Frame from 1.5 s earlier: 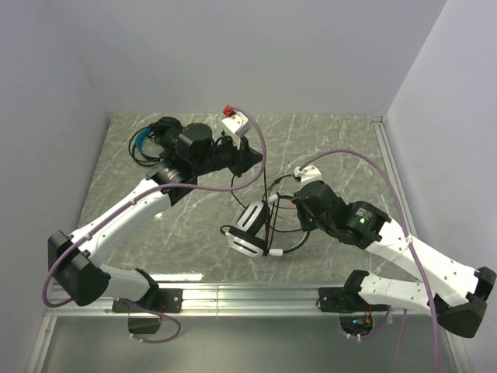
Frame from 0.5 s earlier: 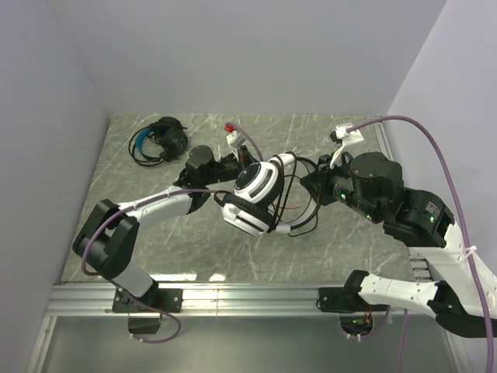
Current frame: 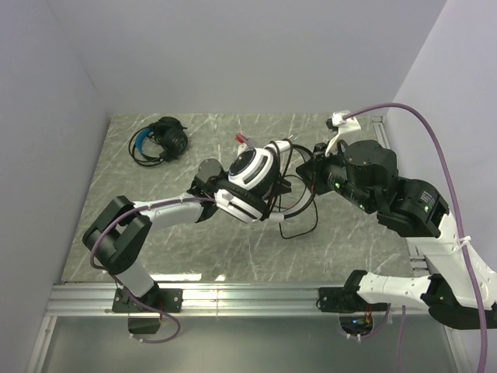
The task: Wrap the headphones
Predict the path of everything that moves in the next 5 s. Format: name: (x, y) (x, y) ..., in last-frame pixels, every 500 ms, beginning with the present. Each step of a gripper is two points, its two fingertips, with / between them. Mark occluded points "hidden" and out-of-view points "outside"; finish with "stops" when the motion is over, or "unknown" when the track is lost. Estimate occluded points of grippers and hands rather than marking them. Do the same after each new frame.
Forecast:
white and black headphones with cable: (259, 183) (267, 170) (275, 158) (283, 146) (286, 139) (294, 135) (297, 142) (294, 160) (284, 180) (276, 207) (270, 218)
left gripper: (291, 188)/(291, 184) (297, 204)/(297, 201) (303, 220)/(303, 217) (308, 236)/(308, 233) (308, 248)/(308, 245) (295, 262)/(295, 259) (282, 263)/(282, 260) (268, 245)/(269, 242) (264, 208)/(264, 205) (247, 190)/(247, 187) (244, 177)/(244, 174)
right gripper: (305, 170)/(311, 173) (314, 162)/(320, 165) (322, 155)/(329, 157) (330, 147)/(337, 149) (334, 141)/(340, 143) (341, 141)/(347, 143) (340, 147)/(346, 150) (333, 164)/(338, 166) (317, 182)/(323, 184) (310, 203)/(314, 205) (307, 209)/(312, 211)

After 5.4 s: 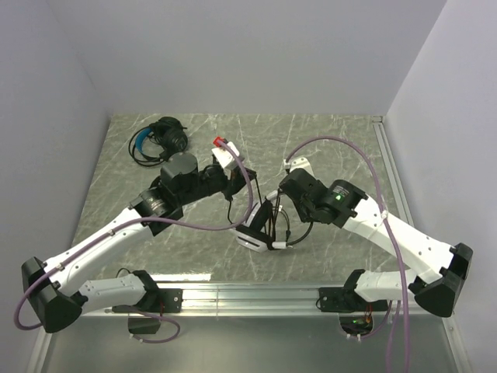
white and black headphones with cable: (266, 223) (260, 227) (257, 220) (260, 195) (260, 183) (262, 175) (264, 179) (270, 162) (274, 147) (283, 149) (283, 166)
left gripper: (256, 176)/(256, 173) (261, 175)/(261, 172) (268, 177)/(268, 174) (276, 183)/(276, 180) (289, 193)/(289, 190) (294, 199)/(294, 196) (297, 190)/(297, 186) (293, 202)/(293, 198) (291, 220)/(291, 217) (291, 236)/(291, 233) (275, 228)/(275, 225)
right gripper: (304, 212)/(309, 214) (299, 213)/(305, 215) (297, 202)/(303, 204) (300, 177)/(306, 179) (300, 165)/(306, 168) (302, 160)/(308, 163) (303, 162)/(310, 165) (312, 154)/(318, 156) (320, 146)/(327, 149) (326, 150)/(332, 152) (321, 166)/(326, 169)

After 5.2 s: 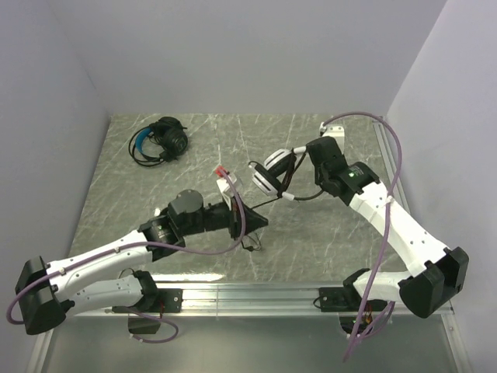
white and black headphones with cable: (282, 173) (273, 193) (263, 207) (255, 220) (250, 232) (253, 212) (255, 191) (252, 176) (254, 169) stops
left gripper: (268, 224)/(268, 221) (253, 190)/(252, 187) (253, 179)/(252, 176) (259, 177)/(259, 174) (262, 174)/(262, 171) (261, 174)/(261, 170) (261, 175)/(261, 172) (263, 185)/(263, 182) (260, 198)/(260, 195) (252, 194)/(252, 191) (243, 183)/(243, 180)
right gripper: (318, 173)/(324, 175) (306, 189)/(311, 192) (299, 199)/(303, 201) (294, 207)/(299, 209) (288, 214)/(294, 216) (293, 197)/(299, 199) (297, 179)/(303, 181) (296, 166)/(302, 168) (299, 160)/(305, 162) stops

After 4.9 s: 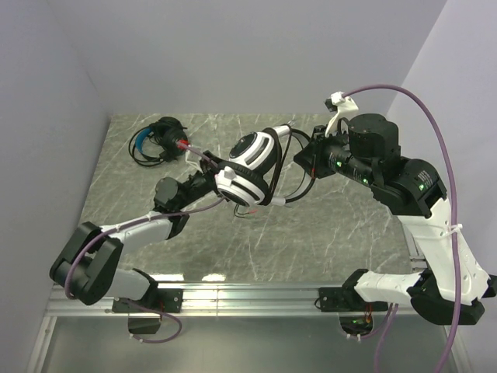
white and black headphones with cable: (256, 167) (257, 166) (257, 166) (257, 165) (260, 160) (262, 157) (272, 139) (278, 146) (279, 157) (276, 168) (274, 169)
left gripper: (244, 183)/(244, 180) (238, 182)/(238, 179) (249, 187)/(249, 184) (263, 203)/(263, 199) (269, 207)/(269, 204) (270, 211)/(270, 208) (276, 215)/(276, 212) (277, 216)/(277, 213) (276, 213)/(276, 210) (277, 202)/(277, 199) (280, 185)/(279, 182)
right gripper: (302, 158)/(308, 160) (303, 157)/(309, 159) (303, 157)/(309, 159) (303, 157)/(309, 159) (305, 154)/(311, 156) (308, 150)/(314, 153) (317, 143)/(323, 145) (313, 152)/(318, 155) (306, 166)/(311, 168) (300, 178)/(305, 180) (295, 181)/(300, 183)

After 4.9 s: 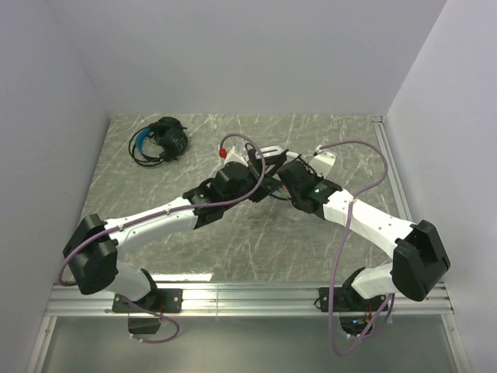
white and black headphones with cable: (275, 169) (273, 172) (274, 169) (275, 166) (273, 167) (272, 168) (272, 161) (272, 158) (272, 157) stops
left gripper: (283, 186)/(282, 183) (274, 181)/(273, 178) (284, 185)/(283, 182) (294, 189)/(293, 186) (295, 187)/(293, 184) (293, 184)/(291, 181) (290, 180)/(286, 177) (287, 179)/(280, 175) (281, 184)/(274, 175) (270, 202)/(263, 189) (253, 221)/(238, 212)
right gripper: (296, 180)/(301, 183) (294, 183)/(298, 185) (297, 179)/(302, 181) (301, 175)/(306, 177) (303, 174)/(307, 176) (303, 174)/(308, 176) (300, 171)/(305, 173) (299, 169)/(304, 172) (299, 169)/(304, 171) (300, 167)/(305, 170) (301, 165)/(306, 167)

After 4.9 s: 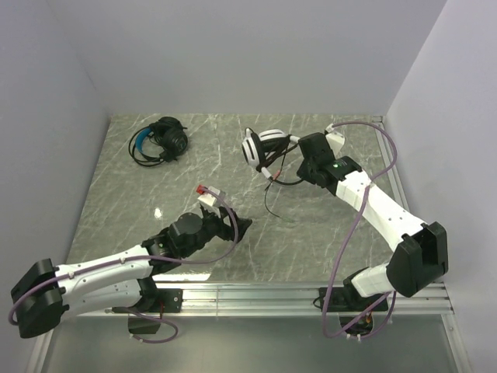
white and black headphones with cable: (272, 153) (272, 153) (273, 152) (273, 152) (274, 151) (274, 151) (275, 150) (274, 156) (270, 167) (265, 168) (258, 176)
left gripper: (252, 222)/(236, 213) (263, 213)/(248, 204) (272, 208)/(260, 200) (270, 206)/(265, 200) (270, 202)/(267, 198) (269, 200)/(268, 197) (267, 206)/(267, 203) (266, 204)/(266, 200) (263, 194)/(262, 191) (259, 183)/(257, 180) (250, 183)/(248, 180)
right gripper: (301, 165)/(306, 167) (302, 165)/(307, 167) (303, 165)/(308, 167) (304, 165)/(308, 167) (304, 165)/(308, 167) (304, 165)/(309, 167) (304, 165)/(309, 167) (302, 169)/(307, 172) (298, 178)/(303, 180) (292, 182)/(297, 184) (283, 188)/(288, 190)

